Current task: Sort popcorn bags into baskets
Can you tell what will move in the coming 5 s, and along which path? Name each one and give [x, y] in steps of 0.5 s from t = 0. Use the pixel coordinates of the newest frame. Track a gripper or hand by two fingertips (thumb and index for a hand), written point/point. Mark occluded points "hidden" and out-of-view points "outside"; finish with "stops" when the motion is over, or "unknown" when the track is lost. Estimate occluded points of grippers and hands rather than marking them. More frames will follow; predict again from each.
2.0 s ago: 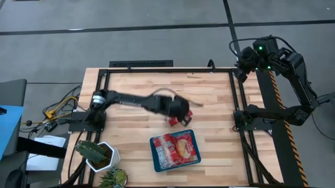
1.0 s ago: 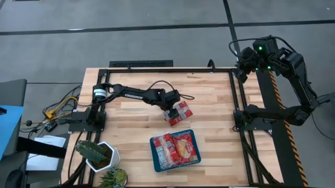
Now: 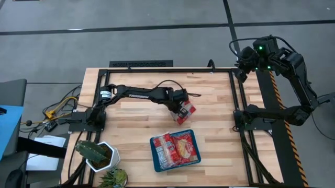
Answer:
red popcorn bag: [183, 112] [191, 115] [187, 132] [186, 141] [186, 145] stops
robot's left gripper: [179, 109]/[179, 110] [187, 115]/[187, 115] [183, 132]/[183, 132] [185, 146]/[185, 146] [183, 149]/[183, 149] [181, 153]/[187, 151] [182, 135]/[188, 143] [123, 91]/[129, 98] [112, 98]/[111, 103] [113, 101]/[111, 107] [123, 122]/[121, 129]
robot's right gripper: [234, 66]/[236, 63] [234, 66]/[237, 63] [237, 66]/[239, 62] [236, 68]/[238, 65] [235, 70]/[237, 67] [236, 71]/[238, 67] [250, 77]/[251, 73] [226, 82]/[226, 78] [209, 86]/[208, 84] [207, 92]/[207, 89] [204, 108]/[204, 105]

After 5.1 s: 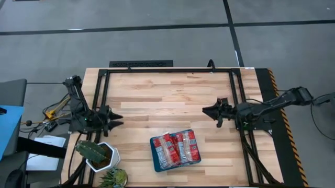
human hand: outside outside outside outside outside outside outside outside [4, 179]/[12, 179] [5, 178]/[14, 177] [8, 175]/[18, 174]
robot's left gripper: [123, 118]/[123, 124] [111, 133]/[104, 140] [117, 136]/[111, 143] [123, 134]/[117, 141] [124, 131]/[118, 138] [126, 129]/[121, 135] [127, 127]/[122, 134] [131, 120]/[128, 127] stops
robot's right gripper: [203, 111]/[203, 108] [208, 120]/[207, 117] [205, 120]/[204, 117] [204, 120]/[204, 117] [218, 106]/[217, 103] [214, 111]/[213, 108] [212, 120]/[211, 116] stops

